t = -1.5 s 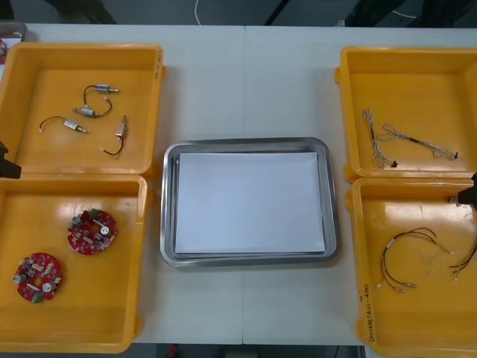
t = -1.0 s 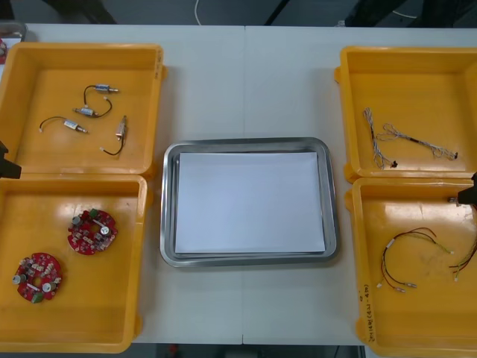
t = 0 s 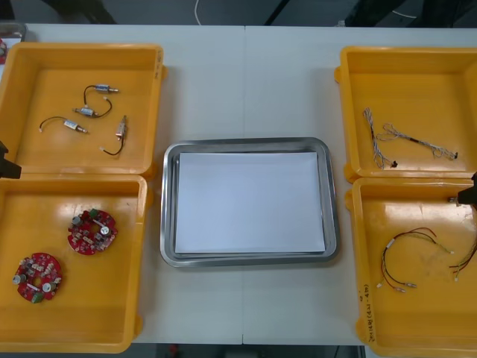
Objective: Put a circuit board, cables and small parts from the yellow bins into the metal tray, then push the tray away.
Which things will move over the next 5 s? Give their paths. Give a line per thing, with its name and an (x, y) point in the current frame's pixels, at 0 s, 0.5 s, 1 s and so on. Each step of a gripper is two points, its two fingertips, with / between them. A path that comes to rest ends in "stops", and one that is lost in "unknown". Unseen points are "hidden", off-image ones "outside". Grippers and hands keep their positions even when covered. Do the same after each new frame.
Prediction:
robot's left gripper: (17, 175)/outside (17, 175)/outside (17, 175)/outside (17, 175)/outside (17, 175)/outside (17, 186)/outside (17, 210)/outside (27, 231)/(3, 225) (46, 256)/(24, 249) (59, 276)/(38, 268) (61, 288)/(40, 278)
robot's right gripper: (459, 199)/outside (459, 199)/outside (459, 199)/outside (459, 199)/outside (459, 199)/outside (462, 197)/outside outside outside outside outside (471, 227)/outside

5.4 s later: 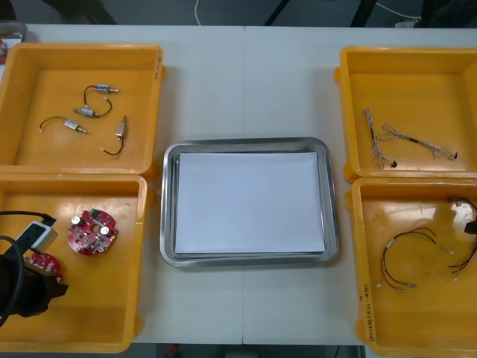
multicolored wire harness: (467, 236) (467, 236) (466, 236) (464, 235) (470, 235) (475, 222) (476, 204) (473, 192) (466, 190) (458, 194) (450, 197)
robot's left gripper: (65, 287)/(45, 278) (66, 286)/(46, 276) (63, 285)/(47, 277) (54, 281)/(54, 281) (39, 285)/(39, 285) (20, 270)/(20, 270) (12, 254)/(12, 254) (24, 261)/(2, 249) (29, 262)/(8, 251) (40, 279)/(19, 269) (50, 291)/(30, 281)
robot's right gripper: (466, 230)/outside (457, 234)/outside (457, 234)/outside (468, 240)/(468, 240) (473, 241)/(473, 241) outside outside outside outside (471, 198)/(472, 197) (467, 200)/(468, 200)

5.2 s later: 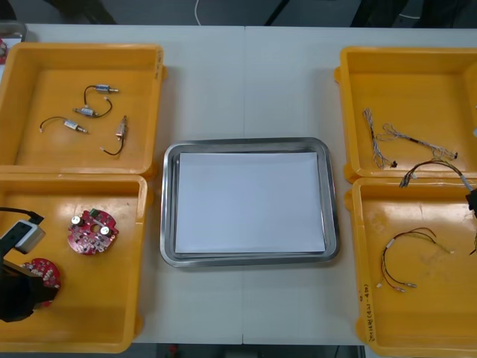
multicolored wire harness: (447, 198) (446, 201) (446, 203) stops
robot's left gripper: (55, 292)/(35, 283) (60, 295)/(40, 286) (61, 297)/(41, 288) (61, 294)/(44, 286) (52, 290)/(52, 290) (41, 295)/(41, 295) (28, 279)/(28, 279) (19, 268)/(19, 268) (31, 274)/(10, 264) (42, 270)/(21, 260) (40, 289)/(20, 280)
robot's right gripper: (470, 199)/(471, 198) (470, 199)/(471, 198) (465, 204)/(466, 203) stops

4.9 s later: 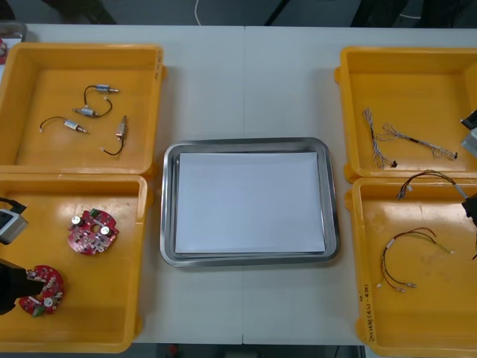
round red circuit board: (40, 290) (40, 290) (40, 290) (41, 290) (43, 289) (44, 288) (39, 278) (38, 248) (56, 210) (95, 190) (142, 196)
robot's left gripper: (41, 287)/(20, 277) (54, 299)/(34, 288) (62, 304)/(42, 294) (64, 306)/(44, 296) (63, 306)/(49, 299) (58, 303)/(53, 301) (50, 300)/(45, 298) (37, 267)/(32, 264) (47, 227)/(42, 223) (100, 213)/(95, 209) (167, 214)/(162, 209)

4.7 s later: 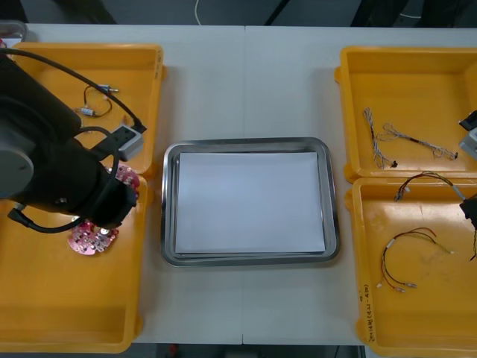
round red circuit board: (116, 187) (158, 201) (194, 214) (200, 222) (203, 226) stops
multicolored wire harness: (443, 207) (443, 207) (443, 208) (442, 208) (442, 208) (441, 209) (430, 205) (386, 207) (350, 213) (318, 213) (291, 213)
robot's left gripper: (124, 209)/(119, 206) (188, 218)/(182, 214) (204, 238)/(199, 234) (214, 242)/(209, 239) (218, 244)/(213, 241) (226, 243)/(205, 232) (203, 204)/(179, 196) (165, 155)/(138, 154) (117, 128)/(90, 133) (77, 112)/(50, 119) (70, 104)/(45, 113)
robot's right gripper: (464, 207)/(464, 207) (464, 207)/(464, 207) (463, 208)/(464, 207) (463, 208)/(463, 208) (463, 208)/(463, 208) (462, 208)/(463, 208) (458, 205)/(458, 205) (399, 196)/(399, 196) (351, 207)/(351, 206) (310, 198)/(310, 197) (289, 207)/(289, 207)

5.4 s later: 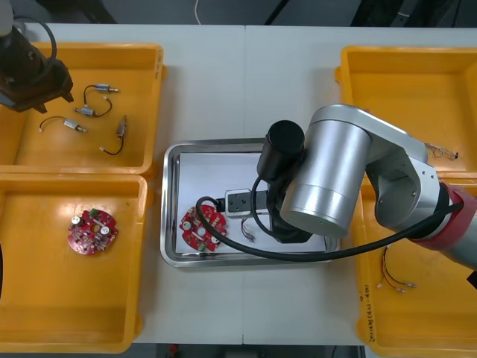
multicolored wire harness: (282, 219) (279, 226) (279, 225) (281, 225) (281, 221) (282, 214) (282, 214) (282, 217) (282, 214) (281, 211) (279, 209)
small silver solenoid with black wire: (66, 125) (66, 125) (66, 125) (66, 125) (66, 125) (67, 125) (66, 124) (71, 120) (73, 115) (79, 114) (88, 116)
robot's left gripper: (70, 101)/(47, 111) (72, 110)/(51, 120) (78, 117)/(57, 126) (80, 112)/(59, 121) (81, 116)/(60, 125) (80, 122)/(60, 131) (74, 125)/(68, 127) (81, 118)/(75, 120) (82, 114)/(74, 116) (89, 112)/(81, 113) (108, 112)/(100, 113)
robot's right gripper: (280, 213)/(280, 213) (277, 215)/(277, 214) (279, 228)/(278, 204) (285, 230)/(283, 206) (284, 224)/(283, 199) (286, 215)/(284, 190) (284, 208)/(284, 197) (283, 214)/(283, 213) (281, 223)/(280, 206) (281, 223)/(279, 198) (280, 220)/(278, 195)

